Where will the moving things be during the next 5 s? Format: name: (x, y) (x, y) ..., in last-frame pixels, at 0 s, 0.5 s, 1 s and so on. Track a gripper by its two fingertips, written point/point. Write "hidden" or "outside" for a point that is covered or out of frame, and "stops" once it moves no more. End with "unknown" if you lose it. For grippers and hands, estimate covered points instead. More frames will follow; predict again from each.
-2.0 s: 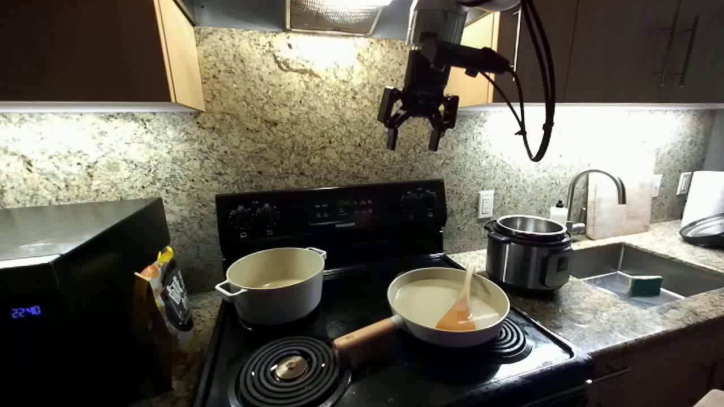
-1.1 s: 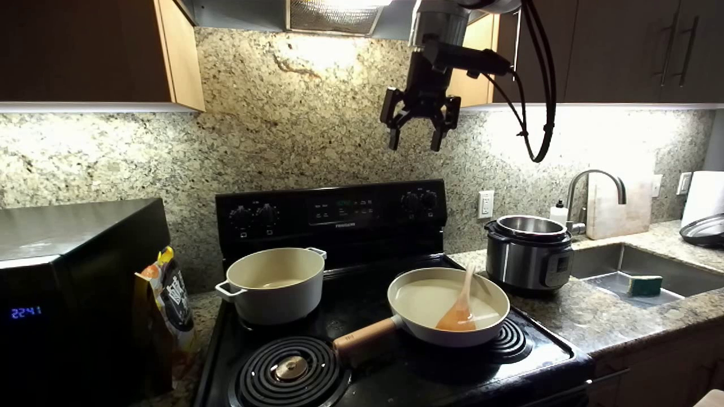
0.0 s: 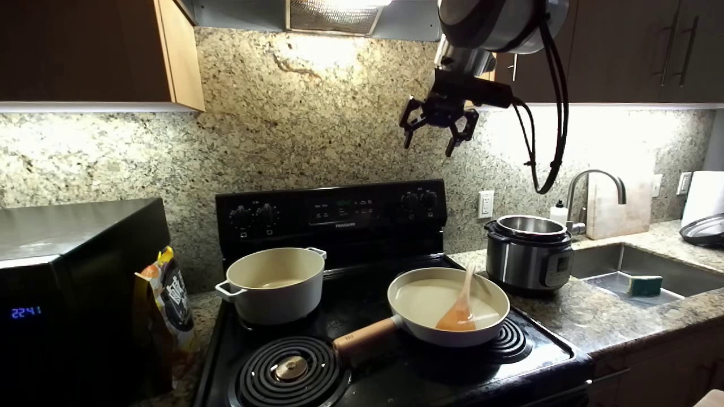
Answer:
gripper: (446, 155)/(408, 148) (461, 169)/(425, 157) (477, 175)/(443, 157) (482, 175)/(450, 154) (477, 172)/(442, 151) (477, 172)/(442, 151) (477, 172)/(442, 151) (476, 172)/(441, 151) (468, 169)/(434, 149) (478, 174)/(443, 159) (497, 170)/(461, 162)

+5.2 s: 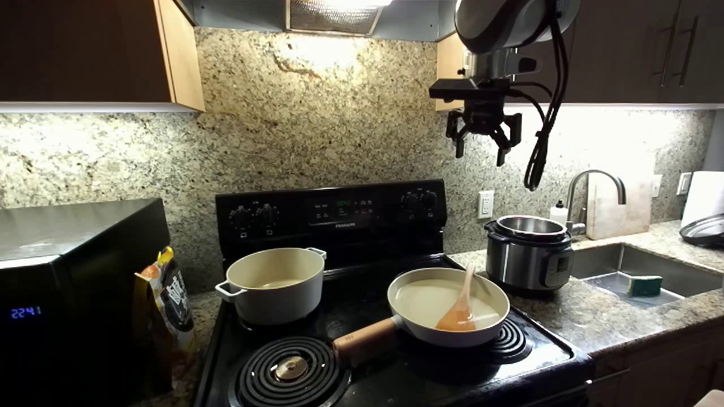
gripper: (499, 165)/(462, 158) (488, 157)/(449, 150) (518, 171)/(481, 161) (591, 201)/(552, 190) (588, 188)/(550, 178) (566, 184)/(529, 176) (556, 188)/(522, 179) (551, 192)/(517, 182) (549, 199)/(516, 189) stops

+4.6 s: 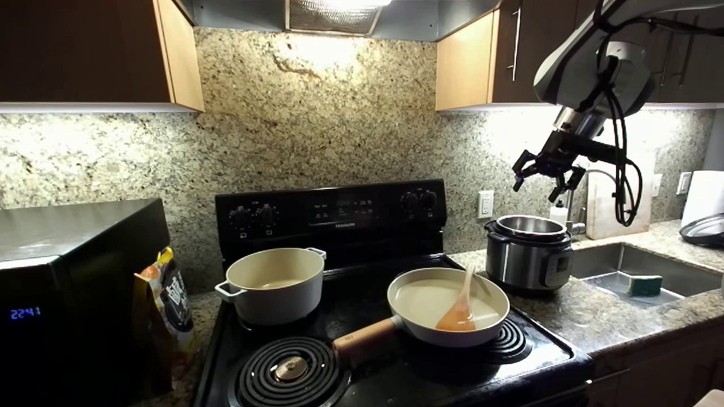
gripper: (549, 201)/(516, 192) (549, 201)/(516, 192) (549, 203)/(517, 194) (542, 224)/(510, 215) (526, 222)/(496, 214) (523, 227)/(493, 220) (517, 230)/(488, 223) (516, 235)/(488, 227) (515, 235)/(488, 228) (506, 236)/(479, 229) (483, 244)/(456, 238)

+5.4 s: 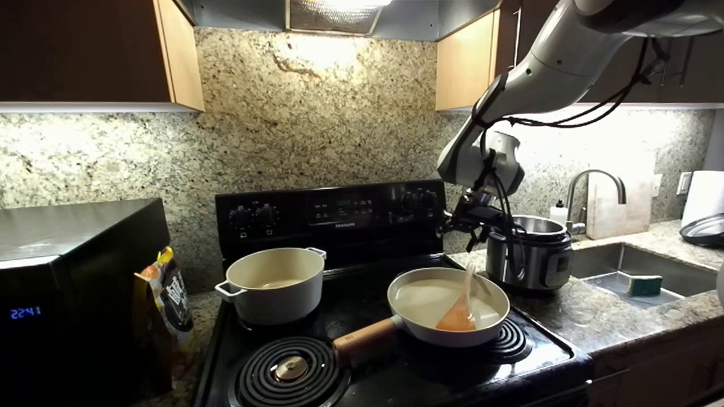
gripper: (466, 251)/(439, 244) (460, 248)/(432, 239) (462, 259)/(433, 248) (467, 266)/(439, 253) (466, 265)/(437, 252) (469, 271)/(441, 254) (475, 273)/(447, 255) stops

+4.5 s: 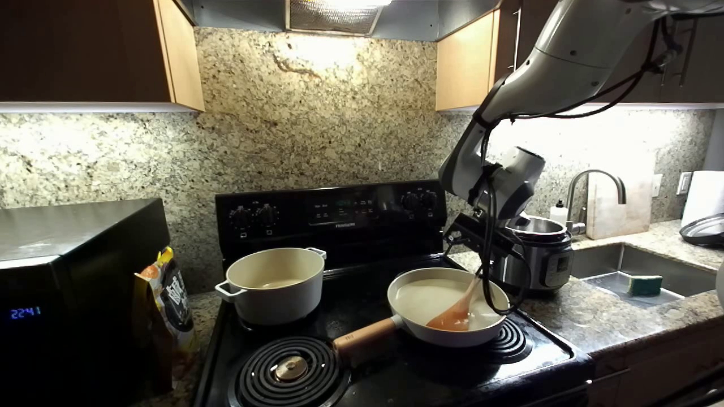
gripper: (475, 273)/(447, 255) (475, 273)/(447, 255) (475, 273)/(447, 255) (474, 270)/(447, 252) (473, 266)/(446, 249) (477, 269)/(451, 249) (479, 267)/(454, 245) (490, 273)/(466, 249) (497, 280)/(472, 257) (499, 285)/(473, 263) (508, 280)/(480, 260)

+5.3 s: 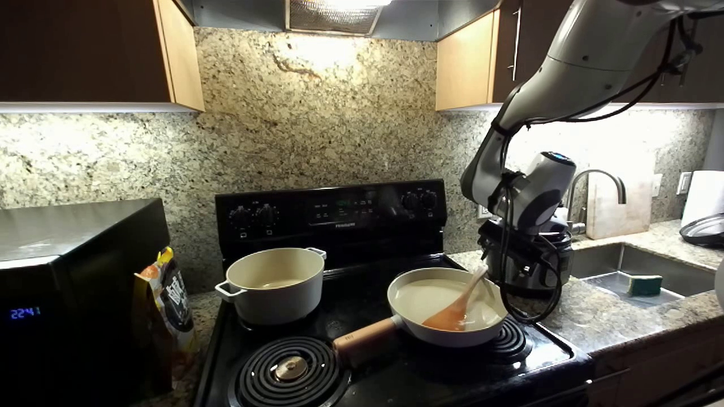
gripper: (512, 279)/(484, 259) (507, 270)/(477, 252) (508, 266)/(479, 248) (513, 266)/(483, 249) (505, 270)/(474, 254) (498, 266)/(469, 251) (494, 266)/(464, 251) (491, 267)/(462, 252) (486, 274)/(458, 257) stops

